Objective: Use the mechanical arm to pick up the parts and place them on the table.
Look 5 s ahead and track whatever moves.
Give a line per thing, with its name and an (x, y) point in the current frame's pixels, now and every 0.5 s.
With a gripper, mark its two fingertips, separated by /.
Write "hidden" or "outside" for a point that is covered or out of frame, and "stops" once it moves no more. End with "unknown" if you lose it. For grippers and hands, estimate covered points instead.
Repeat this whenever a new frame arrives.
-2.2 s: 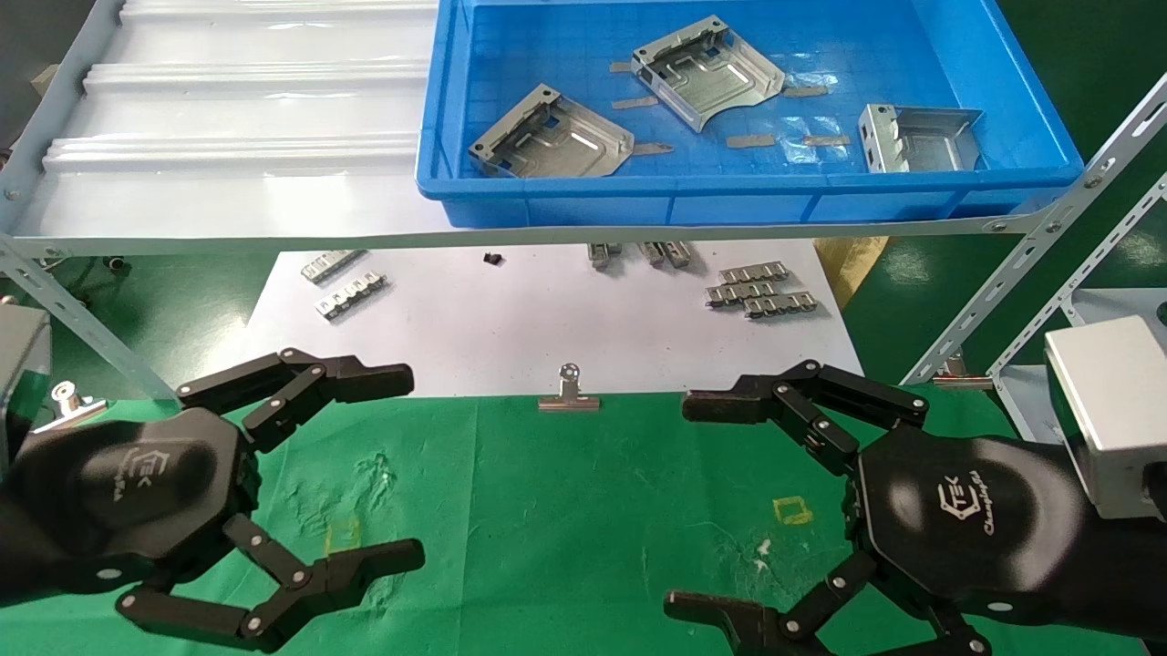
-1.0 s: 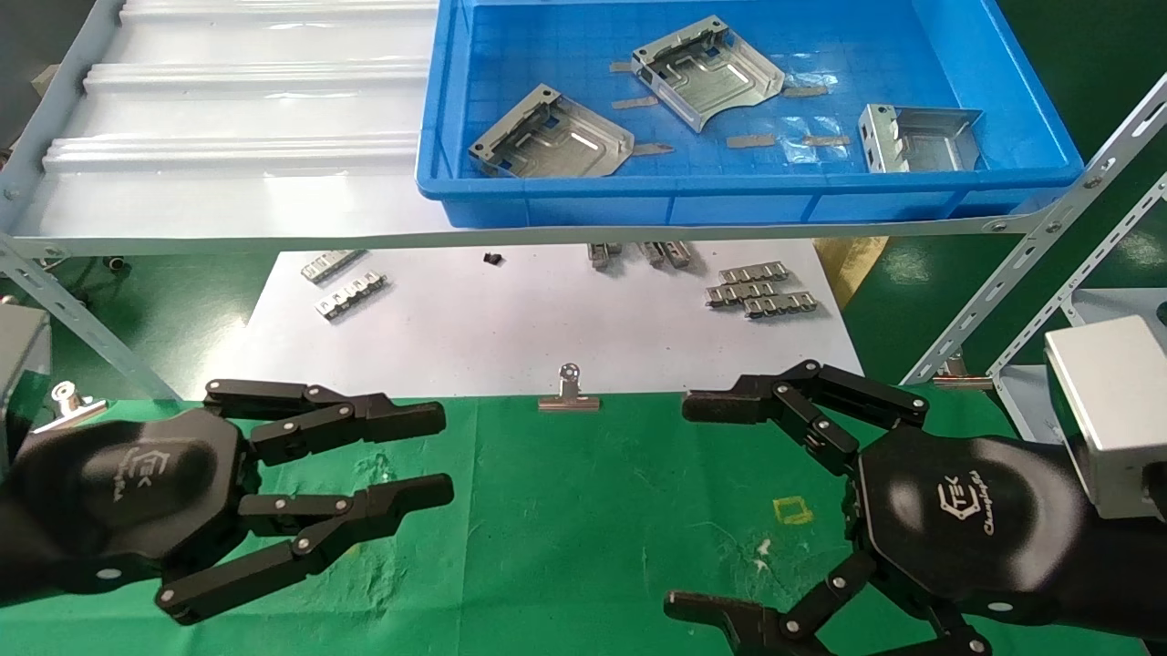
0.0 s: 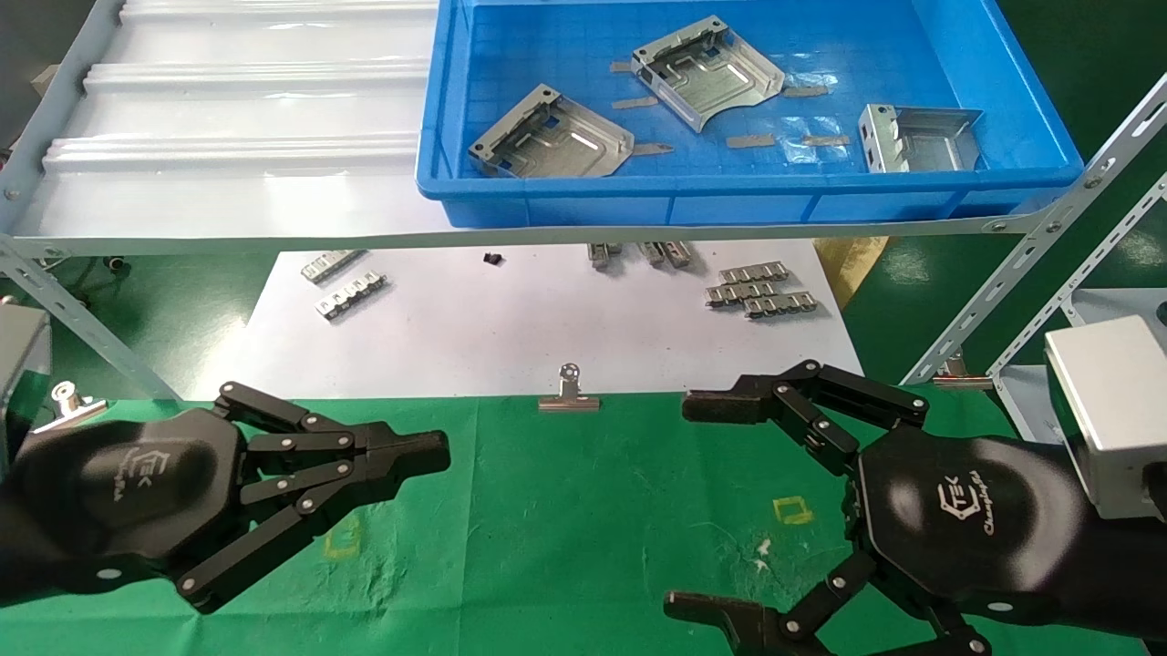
stamped metal bracket: (707, 73) (707, 73) (707, 73) (707, 73) (703, 74) (695, 75) (684, 74) (678, 51) (690, 54) (702, 56) (733, 202)
robot's left gripper: (422, 513)/(422, 505) (422, 513)/(422, 505) (422, 515)/(422, 503) (419, 536)/(419, 484) (407, 570)/(408, 458) (391, 596)/(395, 441) stops
robot's right gripper: (667, 612)/(677, 448) (614, 302)/(658, 211) (603, 126)/(663, 80) (613, 120)/(675, 87) (621, 123)/(675, 98) (631, 121)/(660, 107) (641, 123)/(651, 117) (630, 87)/(633, 85) (618, 69)/(621, 66) (668, 155)/(669, 151) (723, 310)/(723, 304)

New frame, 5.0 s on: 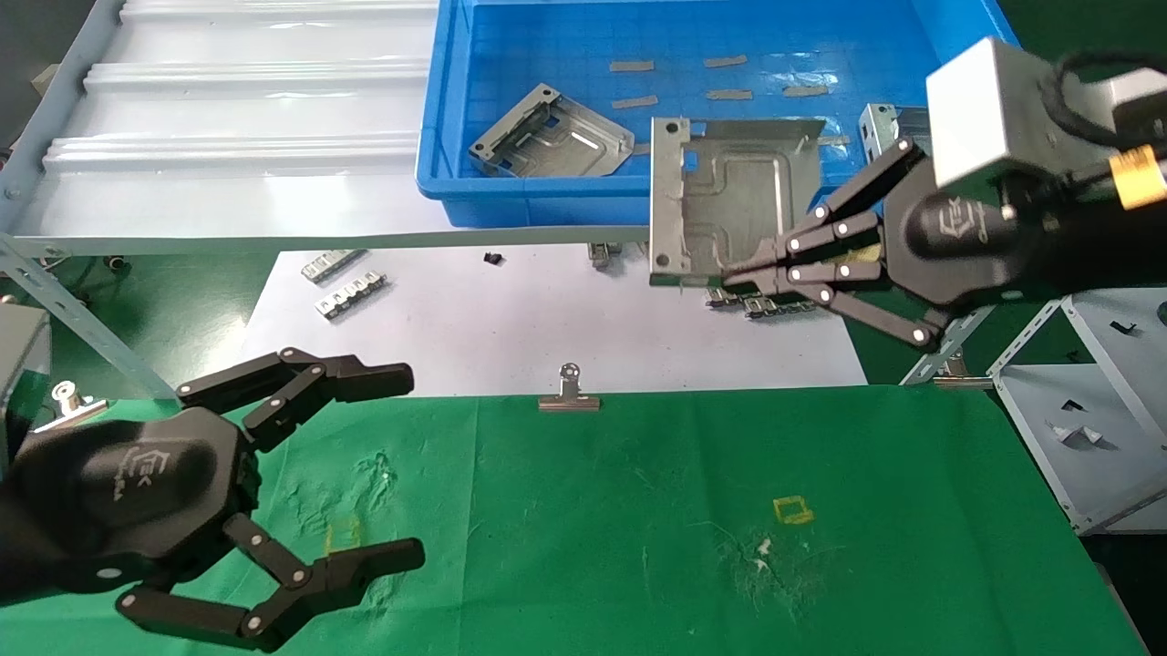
stamped metal bracket: (733, 202) (766, 415) (800, 488) stops
robot's right gripper: (723, 310)/(723, 304) (778, 509)/(777, 503) (818, 572)/(817, 567) (817, 576)/(816, 572) (824, 573)/(823, 568) (810, 558)/(807, 540) (799, 547)/(795, 495) (781, 563)/(777, 484) (719, 567)/(723, 474) (678, 569)/(688, 464) (662, 588)/(675, 456)

